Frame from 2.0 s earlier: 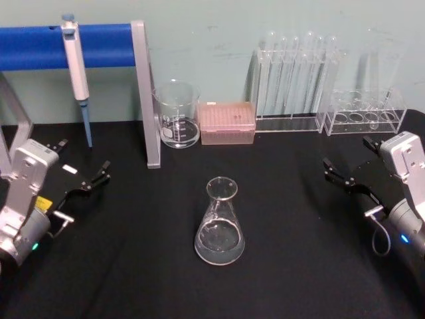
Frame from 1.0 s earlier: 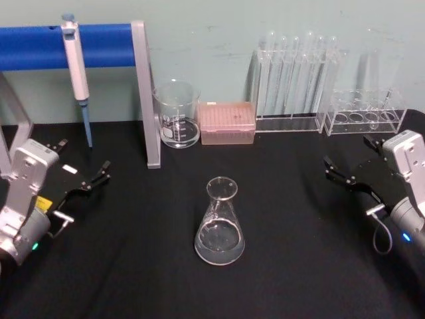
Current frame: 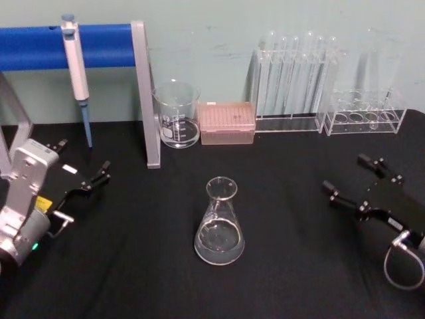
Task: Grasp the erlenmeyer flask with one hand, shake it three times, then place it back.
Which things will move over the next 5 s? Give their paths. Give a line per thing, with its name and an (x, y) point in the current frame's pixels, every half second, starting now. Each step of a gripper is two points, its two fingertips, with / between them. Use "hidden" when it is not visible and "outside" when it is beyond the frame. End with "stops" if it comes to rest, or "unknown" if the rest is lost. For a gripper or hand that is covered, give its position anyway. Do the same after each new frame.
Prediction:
robot's right gripper: (328, 186)/(362, 161) (295, 215)/(322, 183) (264, 227)/(288, 191) (244, 224)/(266, 187) (230, 218)/(250, 182) (219, 212)/(238, 177) (211, 212)/(229, 177) (208, 212)/(226, 178) (208, 211)/(226, 176) (208, 211)/(226, 177) (209, 207)/(223, 180)

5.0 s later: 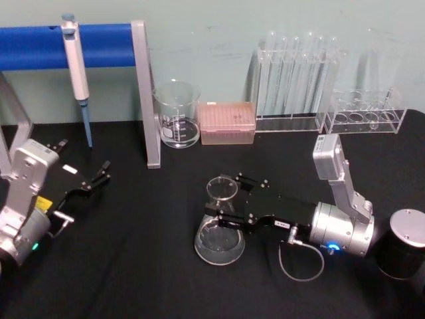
glass Erlenmeyer flask: (220, 225) (220, 224) (220, 224) (223, 209) (239, 170) (255, 144) (265, 132) (218, 159) (190, 175) (226, 162) (297, 135)
robot's right gripper: (209, 207)/(223, 180) (213, 201)/(221, 185) (213, 201)/(221, 185) (215, 191)/(223, 176) (236, 143)/(247, 129) (263, 106)/(278, 94) (263, 105)/(279, 93) (215, 129)/(227, 114) (175, 155)/(186, 137) (206, 132)/(218, 116) (300, 106)/(315, 95)

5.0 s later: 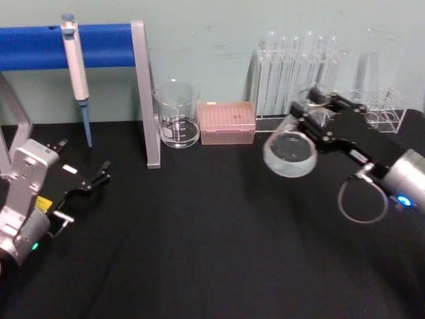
glass Erlenmeyer flask: (297, 135) (314, 135) (253, 150) (207, 168) (198, 170) (259, 153) (312, 142) (282, 149) (236, 165) (199, 178) (196, 178)
robot's right gripper: (300, 106)/(315, 95) (318, 107)/(335, 96) (254, 120)/(267, 108) (190, 144)/(201, 127) (183, 147)/(194, 129) (256, 122)/(270, 109) (327, 111)/(343, 101) (302, 116)/(318, 105) (224, 138)/(236, 123) (192, 152)/(204, 135) (191, 151)/(202, 134)

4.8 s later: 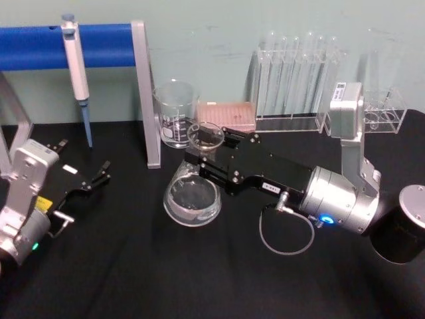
glass Erlenmeyer flask: (196, 179) (196, 177) (212, 169) (228, 162) (230, 167) (230, 176) (229, 183) (228, 190) (227, 198) (227, 205) (227, 211)
robot's right gripper: (191, 152)/(202, 134) (191, 150)/(203, 133) (203, 141)/(215, 125) (225, 135)/(238, 120) (228, 140)/(240, 126) (227, 149)/(239, 135) (225, 158)/(236, 144) (222, 165)/(232, 151) (219, 173)/(229, 159) (218, 181)/(228, 166) (218, 188)/(227, 173)

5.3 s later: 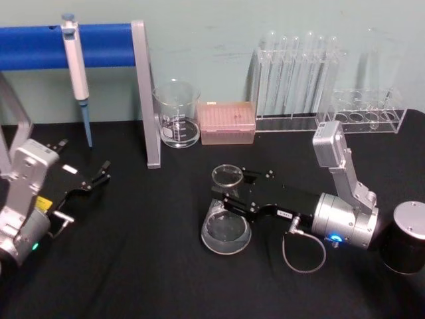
robot's right gripper: (217, 190)/(226, 175) (217, 192)/(227, 178) (218, 192)/(227, 178) (218, 192)/(228, 178) (218, 192)/(228, 178) (215, 199)/(231, 174) (213, 202)/(234, 171) (213, 202)/(234, 171) (214, 203)/(234, 172) (232, 212)/(252, 180) (269, 193)/(295, 167)

